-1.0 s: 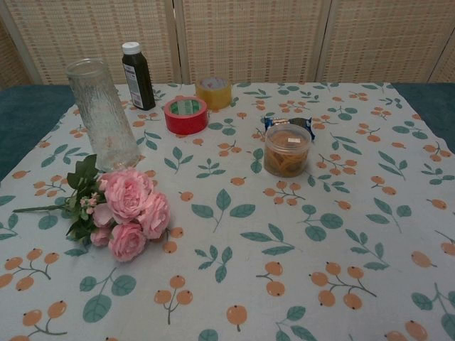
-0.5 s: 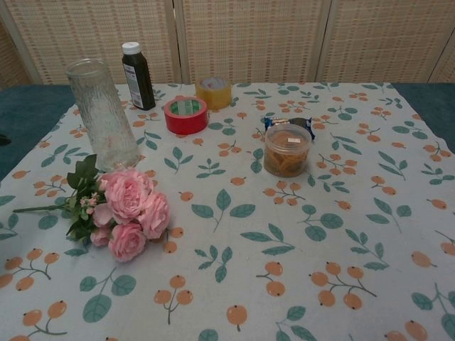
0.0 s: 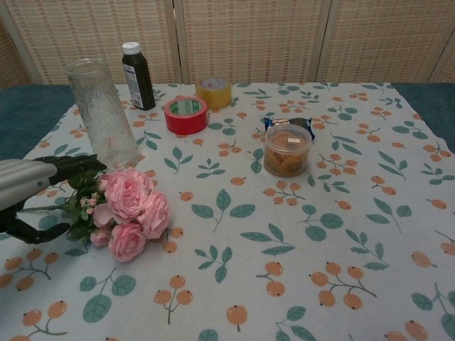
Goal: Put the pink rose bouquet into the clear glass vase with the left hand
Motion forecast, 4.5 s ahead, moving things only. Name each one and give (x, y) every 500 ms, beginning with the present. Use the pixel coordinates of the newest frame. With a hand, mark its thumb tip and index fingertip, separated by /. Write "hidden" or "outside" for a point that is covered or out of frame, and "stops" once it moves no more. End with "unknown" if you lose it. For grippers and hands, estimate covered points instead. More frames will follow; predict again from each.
pink rose bouquet: (111, 209) (108, 215) (94, 191) (25, 53) (36, 33) (73, 10) (82, 15) (89, 27) (90, 34) (89, 35)
left robot hand: (70, 226)/(106, 168) (93, 241)/(111, 193) (89, 212)/(97, 173) outside outside outside (78, 5)/(79, 0) (88, 31)/(86, 13) (82, 61)/(72, 33) (75, 68)/(54, 34)

